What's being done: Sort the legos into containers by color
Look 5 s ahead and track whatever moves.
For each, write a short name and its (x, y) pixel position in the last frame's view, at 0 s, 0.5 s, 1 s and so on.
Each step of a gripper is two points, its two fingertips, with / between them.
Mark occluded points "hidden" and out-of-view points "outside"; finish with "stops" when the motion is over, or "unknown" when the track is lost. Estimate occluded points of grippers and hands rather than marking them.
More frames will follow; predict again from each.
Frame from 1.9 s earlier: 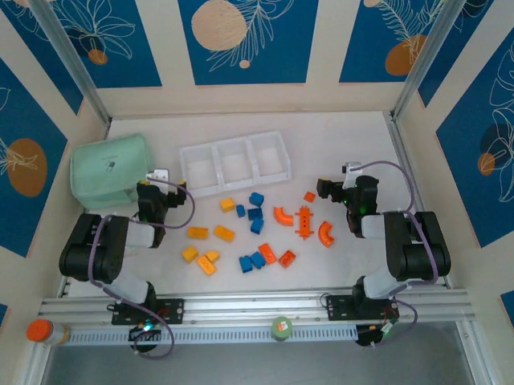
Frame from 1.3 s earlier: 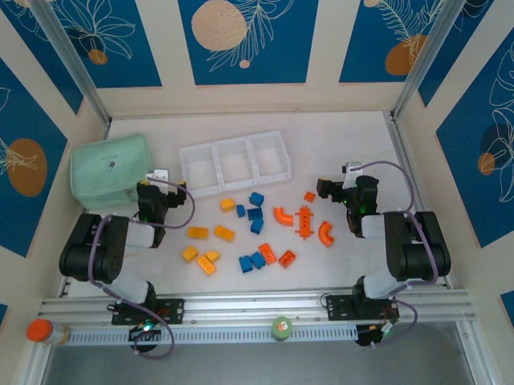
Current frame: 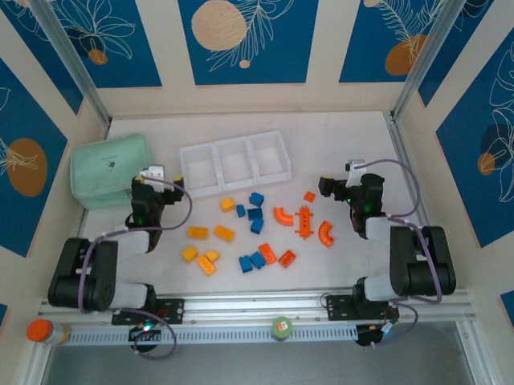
short yellow brick: (227, 205) (227, 205) (227, 205) (227, 205) hidden hidden hidden hidden hidden hidden (203, 173)
robot's left gripper: (146, 176)/(175, 177) (138, 174)/(166, 167) (151, 192)/(176, 181) (190, 214)/(216, 208) (214, 220)/(239, 216) (214, 212)/(236, 209) (215, 206)/(233, 202) (218, 206)/(229, 203) (215, 203)/(225, 201) (203, 178)/(213, 175) (192, 169)/(206, 165)
robot's right gripper: (326, 177)/(351, 176) (340, 159)/(363, 167) (321, 176)/(342, 187) (288, 202)/(312, 206) (280, 218)/(303, 225) (278, 214)/(301, 221) (277, 214)/(300, 220) (277, 214)/(300, 221) (275, 208)/(297, 213) (266, 204)/(289, 208) (264, 200)/(287, 204)

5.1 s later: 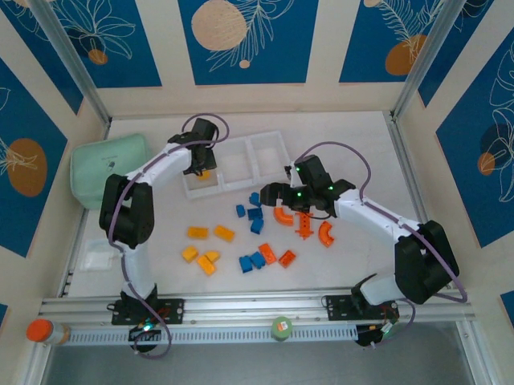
long yellow brick: (198, 233) (198, 233) (198, 233) (198, 233) (199, 231) (202, 230) (200, 208) (197, 185) (196, 170) (195, 178) hidden
robot's left gripper: (192, 167)/(207, 164) (189, 180)/(209, 175) (188, 231)/(211, 221) (189, 239)/(211, 227) (198, 226)/(213, 219) (199, 226)/(210, 222) (198, 224)/(205, 222) (190, 184)/(197, 182) (192, 163)/(200, 162) (187, 164)/(202, 161) (195, 208)/(215, 201)
robot's right gripper: (263, 199)/(287, 203) (261, 202)/(285, 204) (250, 228)/(273, 226) (249, 230)/(272, 227) (249, 226)/(272, 224) (249, 226)/(273, 223) (251, 223)/(274, 221) (249, 209)/(273, 207) (255, 200)/(278, 199) (256, 199)/(280, 197) (262, 214)/(286, 213)

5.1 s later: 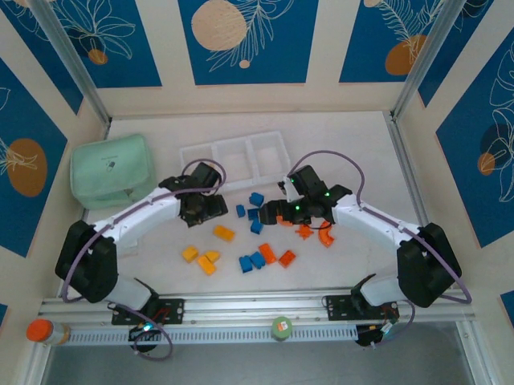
long yellow brick: (224, 233) (224, 233) (226, 233) (228, 233) (222, 229) (200, 183) (200, 164) (198, 163) hidden (196, 162) (196, 162)
robot's left gripper: (200, 218)/(220, 211) (211, 237)/(229, 224) (220, 236)/(236, 226) (225, 231)/(234, 226) (219, 223)/(226, 220) (197, 177)/(204, 174) (198, 162)/(205, 160) (191, 159)/(205, 155) (187, 195)/(205, 191) (181, 237)/(203, 233) (174, 260)/(197, 251)
robot's right gripper: (264, 219)/(288, 218) (268, 223)/(292, 224) (269, 221)/(291, 222) (269, 222)/(292, 224) (269, 221)/(292, 223) (262, 210)/(285, 213) (258, 202)/(281, 207) (259, 203)/(281, 206) (253, 214)/(275, 213) (246, 237)/(267, 233) (245, 236)/(266, 233)

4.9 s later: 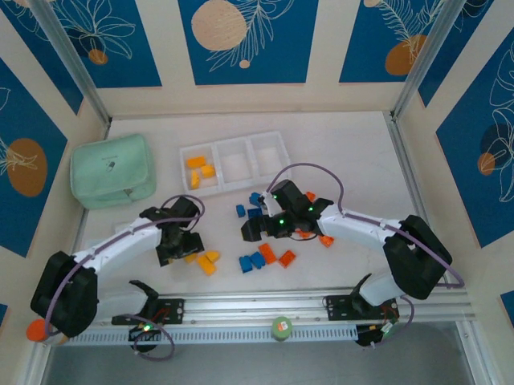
short yellow brick: (190, 253) (189, 255) (191, 255) (192, 218) (199, 181) (208, 178) stops
robot's left gripper: (173, 260)/(196, 251) (180, 257)/(199, 248) (185, 254)/(196, 249) (186, 212)/(197, 208) (194, 170)/(205, 168) (196, 172)/(211, 169) (191, 182)/(207, 177) (199, 226)/(217, 222) (204, 252)/(224, 248) (205, 254)/(223, 250) (206, 257)/(220, 254)
robot's right gripper: (245, 236)/(266, 232) (245, 237)/(266, 233) (245, 236)/(266, 233) (248, 219)/(270, 218) (257, 206)/(279, 206) (259, 204)/(280, 205) (259, 213)/(281, 211) (253, 237)/(276, 232) (258, 246)/(280, 242) stops

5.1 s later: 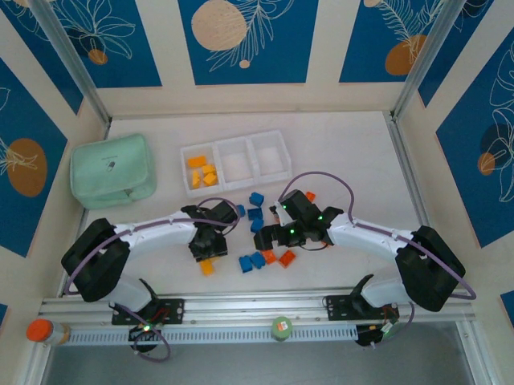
rounded yellow brick: (214, 255) (214, 251) (216, 247) (217, 248) (218, 248) (218, 238) (212, 207) (205, 171) hidden (202, 161) (202, 161)
robot's left gripper: (207, 257)/(219, 254) (209, 255)/(220, 252) (211, 248)/(222, 247) (209, 250)/(223, 248) (212, 247)/(223, 246) (212, 240)/(223, 239) (198, 186)/(208, 183) (196, 161)/(207, 160) (186, 175)/(203, 171) (187, 233)/(208, 230) (193, 255)/(215, 252)
robot's right gripper: (259, 244)/(282, 240) (259, 242)/(282, 238) (259, 241)/(282, 237) (259, 240)/(282, 236) (260, 240)/(282, 236) (259, 237)/(282, 233) (255, 215)/(277, 212) (256, 204)/(279, 201) (256, 211)/(278, 207) (255, 238)/(277, 232) (253, 247)/(275, 241)

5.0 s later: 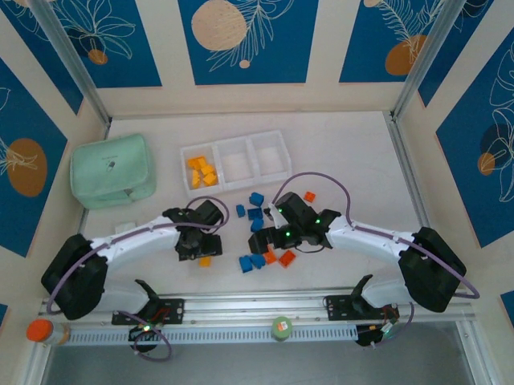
long yellow brick: (206, 256) (206, 257) (206, 219) (205, 181) (201, 167) (200, 169) hidden hidden (198, 168) (198, 168) hidden
robot's left gripper: (193, 255)/(215, 252) (201, 258)/(213, 256) (203, 249)/(212, 247) (200, 178)/(208, 177) (193, 165)/(205, 163) (194, 171)/(209, 168) (219, 209)/(239, 205) (228, 213)/(248, 209) (233, 209)/(245, 207) (236, 208)/(242, 207) (232, 167)/(238, 166)
robot's right gripper: (253, 247)/(275, 241) (253, 245)/(275, 240) (253, 237)/(276, 232) (260, 209)/(283, 208) (266, 203)/(289, 205) (267, 206)/(290, 207) (273, 224)/(296, 226) (274, 221)/(297, 223) (275, 220)/(297, 222) (276, 218)/(298, 221) (276, 207)/(297, 211)

